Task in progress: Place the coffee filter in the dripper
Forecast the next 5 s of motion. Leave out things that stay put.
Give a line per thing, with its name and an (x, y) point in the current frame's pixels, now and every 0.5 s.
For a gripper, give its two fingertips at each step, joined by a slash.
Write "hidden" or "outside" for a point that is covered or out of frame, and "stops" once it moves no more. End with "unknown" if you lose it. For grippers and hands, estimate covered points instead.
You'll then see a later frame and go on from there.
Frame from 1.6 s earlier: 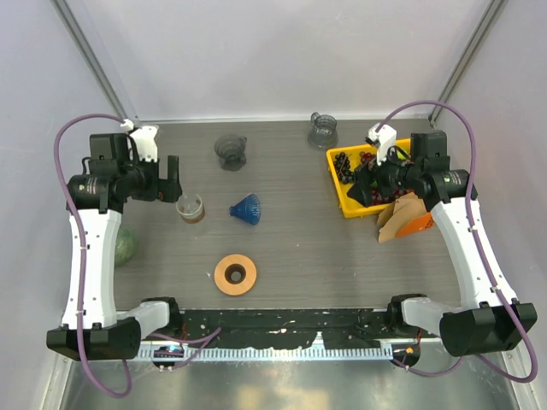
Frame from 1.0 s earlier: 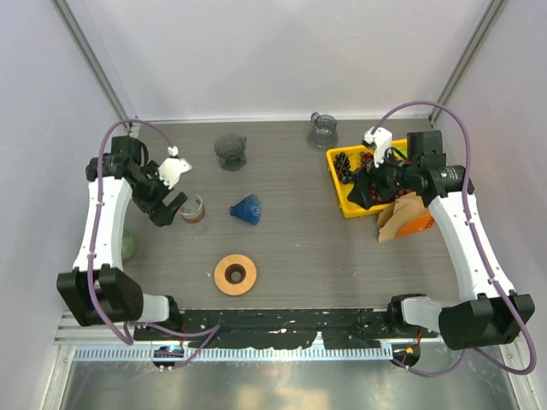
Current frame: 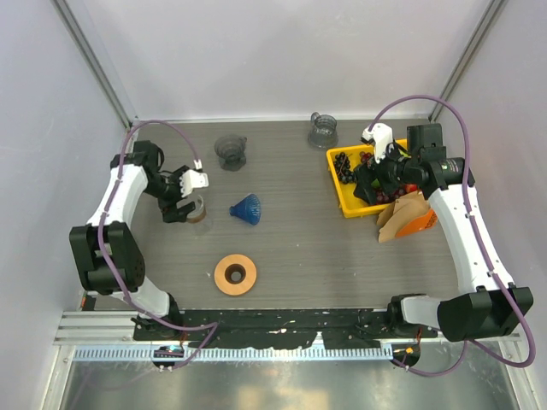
glass carafe with brown band: (196, 211) (221, 218) (246, 225) (271, 231) (285, 230) (285, 230) (285, 230) (285, 230) (285, 230) (285, 229) (282, 227)
robot's left gripper: (184, 197)/(188, 221) (211, 220)/(213, 240) (232, 225)/(239, 239) (254, 232)/(265, 244) (273, 233)/(296, 248) (238, 228)/(253, 249) (214, 233)/(227, 238) (212, 230)/(228, 233) (209, 228)/(226, 230) (207, 234)/(225, 234) (207, 240)/(224, 237)
robot's right gripper: (356, 193)/(377, 174) (355, 196)/(375, 177) (355, 201)/(375, 182) (354, 205)/(375, 187) (355, 207)/(376, 190) (348, 210)/(367, 193) (312, 226)/(326, 202) (289, 236)/(306, 213) (281, 234)/(299, 212) (279, 234)/(290, 213) (277, 228)/(276, 205)

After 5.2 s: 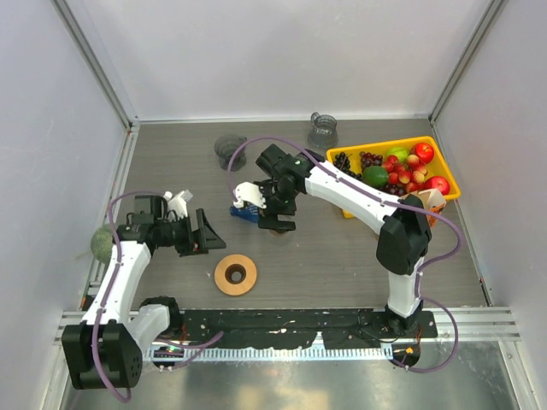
wooden ring holder: (235, 274) (235, 274) (236, 274) (239, 271) (242, 252) (259, 221) (267, 224) (269, 225) (270, 223) (277, 217) (283, 211)
robot's left gripper: (208, 250)/(225, 244) (208, 261)/(224, 249) (219, 271)/(235, 260) (231, 265)/(235, 262) (232, 246)/(233, 246) (246, 206)/(246, 206) (258, 210)/(258, 211) (259, 210)/(259, 211) (260, 209)/(260, 209) (255, 202)/(255, 205) (225, 193)/(235, 198)
robot's right gripper: (280, 232)/(275, 207) (273, 223)/(270, 195) (283, 198)/(287, 169) (298, 202)/(305, 174) (307, 195)/(319, 174) (299, 196)/(307, 190) (293, 211)/(296, 203) (300, 211)/(300, 201) (292, 220)/(291, 215) (292, 217)/(292, 217) (301, 210)/(302, 210)

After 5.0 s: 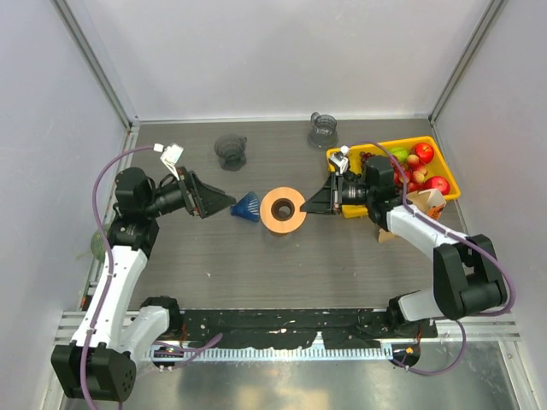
robot's left gripper: (224, 193)/(235, 198) (217, 205)/(232, 213) (217, 205)/(232, 212) (217, 205)/(233, 212) (217, 205)/(233, 211) (215, 204)/(232, 210) (204, 200)/(225, 207) (204, 200)/(225, 206) (204, 201)/(226, 206) (203, 201)/(225, 206) (214, 178)/(239, 185)
robot's right gripper: (301, 209)/(302, 210) (299, 207)/(299, 208) (298, 208)/(299, 209) (297, 210)/(298, 211) (296, 209)/(298, 212) (295, 208)/(302, 216) (309, 200)/(318, 201) (310, 208)/(316, 206) (304, 210)/(310, 208) (302, 212)/(308, 209) (319, 198)/(328, 194)

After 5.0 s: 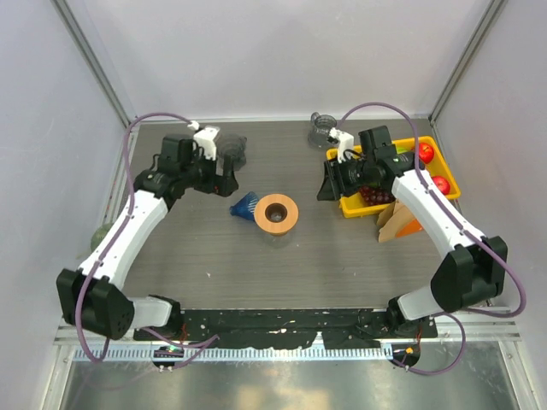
blue cone dripper: (247, 208) (247, 208) (247, 208) (233, 205) (231, 198) (251, 196) (269, 200) (269, 200) (272, 203) stops
robot's left gripper: (212, 179)/(237, 185) (230, 188)/(250, 194) (236, 194)/(253, 199) (224, 202)/(229, 204) (213, 198)/(214, 198) (246, 199)/(247, 199) (257, 197)/(258, 197) (259, 198)/(259, 198) (260, 200)/(261, 200) (265, 203)/(266, 203) (264, 202)/(267, 203)
robot's right gripper: (319, 198)/(327, 194) (330, 203)/(339, 200) (331, 203)/(340, 200) (331, 203)/(341, 200) (331, 202)/(341, 199) (333, 190)/(352, 177) (338, 193)/(358, 178) (338, 193)/(359, 178) (338, 196)/(358, 182) (338, 199)/(358, 185) (338, 200)/(358, 186)

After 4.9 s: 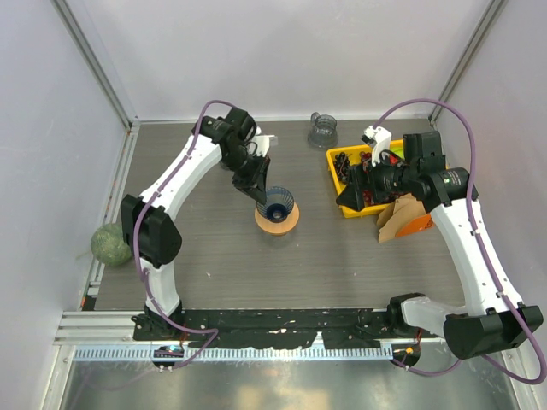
robot's left gripper: (264, 202)/(266, 203) (241, 193)/(263, 196) (235, 200)/(250, 202) (249, 199)/(259, 199) (258, 203)/(264, 203) (262, 203)/(264, 203) (264, 202)/(265, 202) (266, 201)/(266, 201) (266, 202)/(267, 201) (265, 201)/(268, 201) (260, 196)/(273, 196)
robot's right gripper: (338, 200)/(358, 186) (334, 197)/(353, 184) (300, 197)/(313, 189) (291, 198)/(301, 193) (289, 198)/(295, 195) (290, 198)/(293, 196) (290, 197)/(292, 196) (292, 197)/(293, 197) (292, 198)/(293, 197) (292, 196)/(295, 194) (288, 193)/(299, 184)

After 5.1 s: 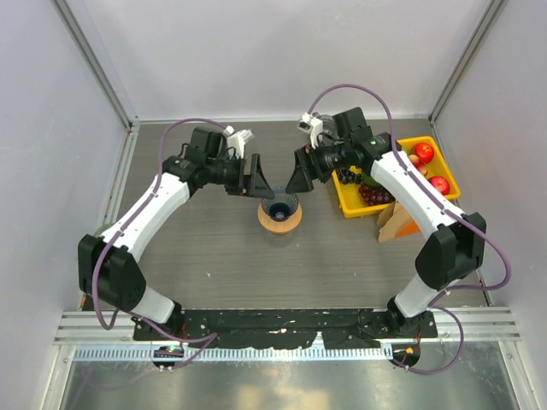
brown paper coffee filter: (397, 212) (397, 212) (397, 212) (397, 212) (397, 212) (397, 212) (396, 211) (393, 206) (387, 194) (378, 175) (344, 142)
robot's left gripper: (258, 194)/(273, 194) (227, 172)/(246, 178) (232, 183)/(247, 192) (233, 184)/(247, 191) (233, 184)/(248, 191) (234, 185)/(248, 191) (234, 186)/(248, 192) (235, 186)/(249, 191) (235, 185)/(249, 190) (230, 166)/(246, 173) (239, 120)/(254, 142)
robot's right gripper: (287, 191)/(300, 180) (338, 187)/(351, 161) (377, 206)/(378, 191) (381, 210)/(380, 196) (385, 211)/(383, 197) (388, 211)/(387, 197) (389, 209)/(388, 198) (388, 203)/(388, 202) (384, 196)/(384, 196) (379, 169)/(379, 169) (351, 135)/(351, 135)

